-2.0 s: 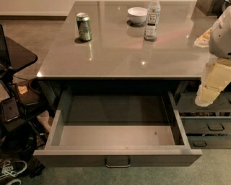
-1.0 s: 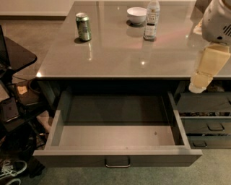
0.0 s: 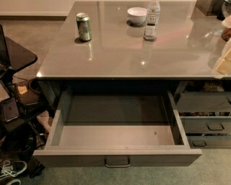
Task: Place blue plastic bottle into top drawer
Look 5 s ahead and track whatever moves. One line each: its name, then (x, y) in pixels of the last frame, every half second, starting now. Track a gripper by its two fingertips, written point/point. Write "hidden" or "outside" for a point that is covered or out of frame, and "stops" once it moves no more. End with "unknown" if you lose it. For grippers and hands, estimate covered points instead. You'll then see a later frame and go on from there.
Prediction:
robot gripper: (217, 76)/(223, 23) (224, 73)/(227, 28) (217, 69)/(219, 28) (209, 60)/(206, 18) (196, 41)/(196, 0) (192, 36)/(193, 0) (188, 31)/(189, 0) (181, 25)/(184, 1) (170, 24)/(177, 4) (160, 22)/(170, 6) (154, 21)/(165, 8)

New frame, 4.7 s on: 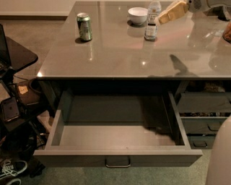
robot gripper: (156, 22)/(167, 7) (153, 21)/(164, 9) (149, 16)/(158, 6) (145, 11)/(154, 3) (142, 12)/(152, 4) (138, 15)/(150, 7) (134, 18)/(148, 10) (133, 17)/(149, 9) (134, 16)/(149, 8) (133, 16)/(149, 9) (134, 17)/(149, 10)

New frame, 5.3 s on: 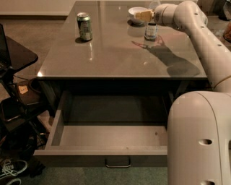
clear plastic bottle with blue label: (152, 20) (150, 19) (148, 19) (162, 15) (191, 13) (205, 22) (219, 31) (229, 45) (230, 52) (218, 54) (198, 52)
robot gripper: (135, 16)/(146, 10) (140, 15)/(145, 10) (141, 14)/(144, 10) (155, 10)/(158, 6) (184, 6)/(188, 1) (199, 15)/(204, 8) (213, 25)/(220, 16) (230, 40)/(230, 27) (230, 48)/(230, 33) (221, 50)/(224, 33) (198, 50)/(205, 34)

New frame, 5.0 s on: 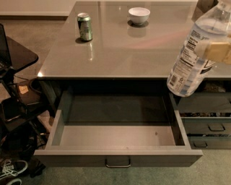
clear plastic bottle with blue label: (198, 52) (159, 48) (140, 54) (131, 66) (122, 77) (114, 91) (111, 96) (114, 102) (119, 107) (119, 109) (119, 117)
robot gripper: (198, 50)/(205, 34) (154, 52)/(162, 35) (134, 60)/(142, 43) (125, 72)/(133, 56) (115, 83)/(123, 68) (106, 97)/(114, 81) (102, 102)/(110, 85) (105, 107)/(114, 92) (112, 110)/(119, 97) (111, 113)/(119, 99) (111, 120)/(118, 107)

